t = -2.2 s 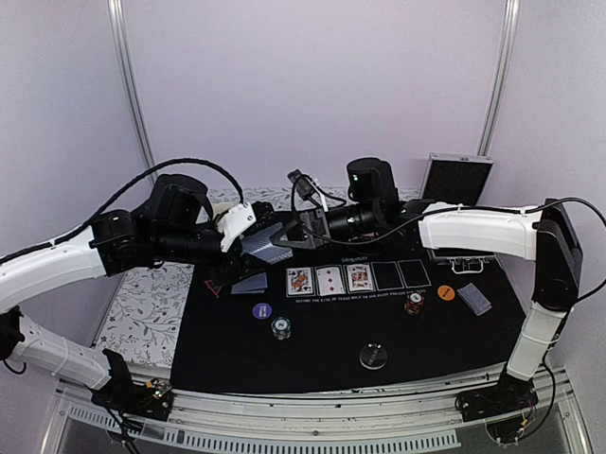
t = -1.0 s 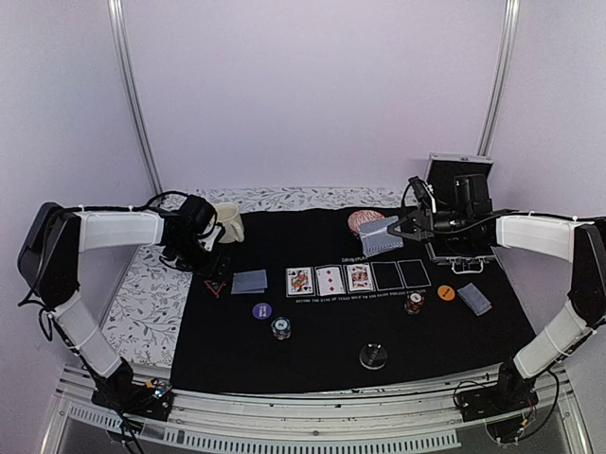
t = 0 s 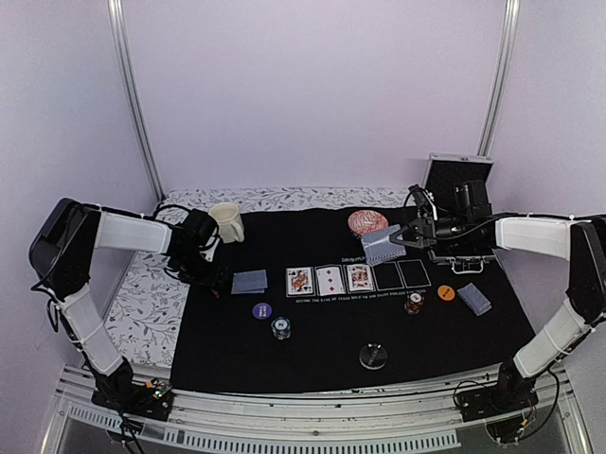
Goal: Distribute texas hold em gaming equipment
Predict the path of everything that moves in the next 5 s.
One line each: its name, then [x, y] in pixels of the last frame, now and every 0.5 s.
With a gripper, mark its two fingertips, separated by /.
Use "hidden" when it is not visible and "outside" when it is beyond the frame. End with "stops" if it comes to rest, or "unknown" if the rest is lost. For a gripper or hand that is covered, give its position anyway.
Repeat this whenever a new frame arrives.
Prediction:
blue-backed card deck: [383, 244] [384, 245] [385, 244] [386, 244] [387, 243] [388, 243] [391, 237] [394, 232] [420, 218] [440, 209] [442, 212]
red and black triangular marker: [216, 286] [215, 287] [213, 288] [212, 288] [211, 288] [211, 288] [205, 284] [218, 269] [315, 281] [420, 319] [435, 329]
left gripper: [215, 291]/[228, 287] [213, 291]/[226, 287] [210, 291]/[221, 286] [209, 291]/[219, 286] [208, 291]/[217, 286] [208, 291]/[217, 286] [203, 286]/[211, 281] [215, 272]/[222, 266] [311, 287]/[317, 279] [417, 324]/[422, 316] [432, 334]/[437, 326]
right gripper: [389, 236]/[393, 241] [390, 236]/[394, 242] [391, 236]/[395, 241] [392, 236]/[396, 241] [393, 235]/[397, 240] [394, 235]/[398, 240] [396, 228]/[400, 233] [399, 223]/[403, 228] [426, 210]/[429, 216] [447, 202]/[450, 208] [449, 206]/[452, 211]

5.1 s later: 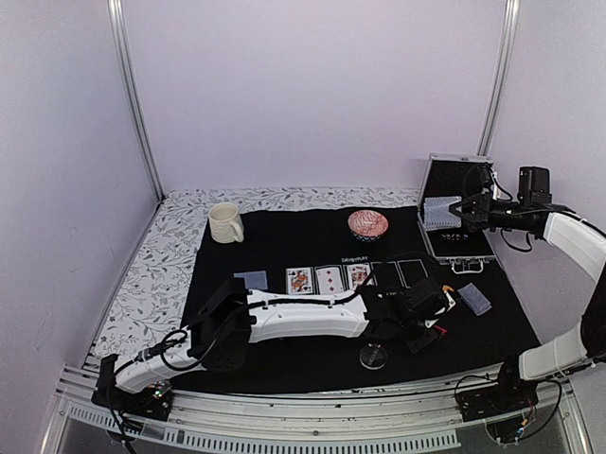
blue-backed card deck: [442, 213] [442, 213] [441, 214] [441, 214] [389, 232] [337, 252] [317, 257] [312, 257] stops
red and black triangular marker: [436, 330] [445, 322] [442, 323] stops
left gripper: [433, 335]/[437, 327] [441, 327]/[445, 318] [448, 340]/[451, 323] [464, 336]/[456, 324] [367, 311]/[361, 295] [316, 298]/[314, 276] [311, 284]/[309, 258] [309, 278]/[307, 256] [308, 274]/[306, 255] [306, 271]/[305, 255] [305, 268]/[304, 254]
right gripper: [449, 206]/[452, 212] [449, 206]/[452, 212] [449, 207]/[452, 213] [448, 208]/[451, 214] [395, 224]/[399, 229] [342, 241]/[346, 247] [321, 245]/[325, 251] [318, 241]/[321, 253] [316, 240]/[320, 254] [316, 242]/[319, 254] [315, 245]/[318, 254]

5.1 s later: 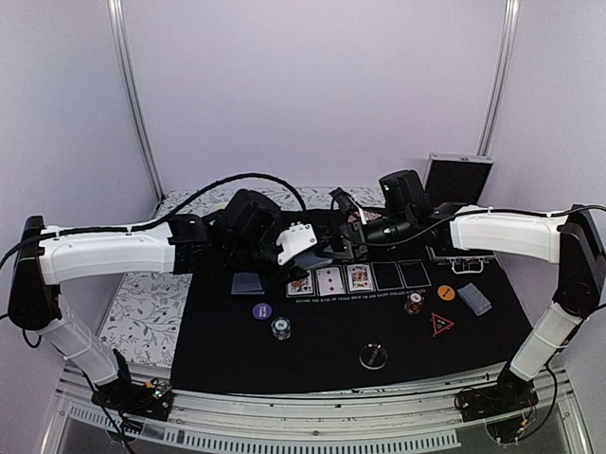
blue-backed playing card: [311, 253] [314, 252] [317, 249] [322, 246] [343, 227] [375, 196] [405, 216] [397, 270] [397, 281] [394, 280] [389, 278]
right gripper: [315, 245]/[318, 254] [318, 245]/[320, 250] [321, 243]/[322, 246] [326, 241]/[328, 243] [350, 222]/[352, 225] [385, 192]/[387, 195] [411, 209]/[413, 212] [398, 261]/[401, 263] [397, 272]/[400, 274] [393, 271]/[396, 272] [387, 269]/[391, 270]

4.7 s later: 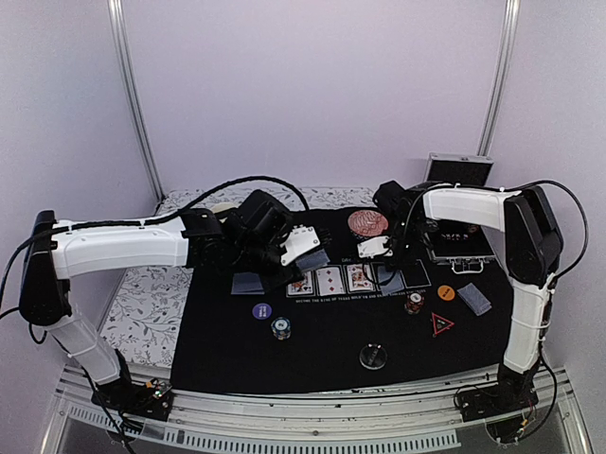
blue-backed playing card: hidden hidden hidden hidden hidden [307, 252] [307, 252] [307, 251] [308, 251] [310, 250] [326, 241]
right gripper: [389, 270]/[392, 270] [385, 269]/[389, 270] [384, 265]/[391, 269] [387, 260]/[396, 264] [380, 212]/[398, 230] [349, 196]/[370, 218] [319, 229]/[331, 244] [311, 238]/[317, 250] [313, 241]/[317, 248] [317, 243]/[318, 246] [332, 234]/[334, 237]

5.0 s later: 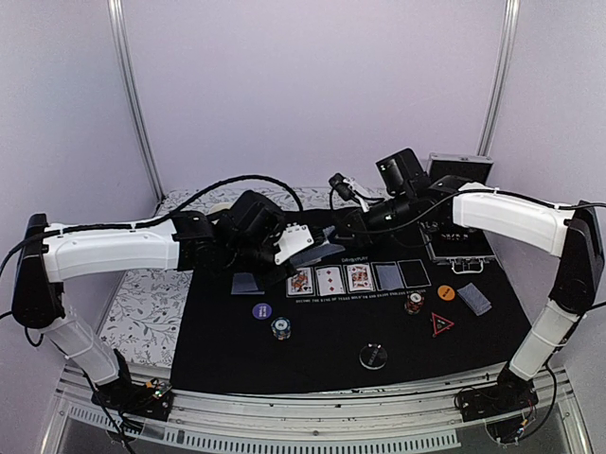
blue-backed playing card: [323, 244] [375, 234] [434, 253] [439, 277] [426, 281] [422, 283] [417, 278] stops
right gripper: [328, 237]/[329, 240] [379, 227]/[381, 229] [429, 247]/[432, 249] [437, 271]/[440, 273] [426, 273]/[429, 275] [422, 274]/[424, 276] [416, 271]/[419, 273] [413, 269]/[417, 271] [411, 268]/[416, 270] [409, 264]/[417, 267] [410, 239]/[421, 244]

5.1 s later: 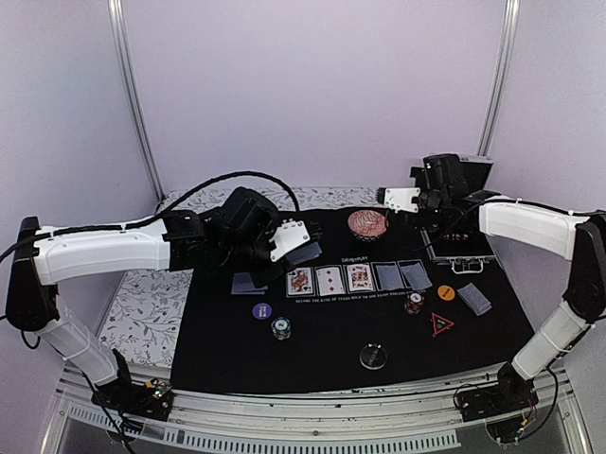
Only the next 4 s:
blue-backed card deck: [301, 252] [253, 260] [213, 271] [208, 290] stops
left gripper: [296, 263]/[295, 250] [251, 271]/[252, 258] [213, 282]/[215, 269] [211, 297]/[213, 283] [213, 268]/[214, 250] [198, 228]/[197, 203] [186, 238]/[182, 211] [176, 251]/[170, 224] [169, 260]/[162, 233]
right gripper: [410, 223]/[422, 230] [423, 192]/[435, 215] [433, 167]/[445, 204] [437, 171]/[448, 206] [463, 174]/[468, 204] [492, 202]/[489, 228] [483, 216]/[477, 245] [472, 226]/[463, 258] [464, 233]/[454, 268]

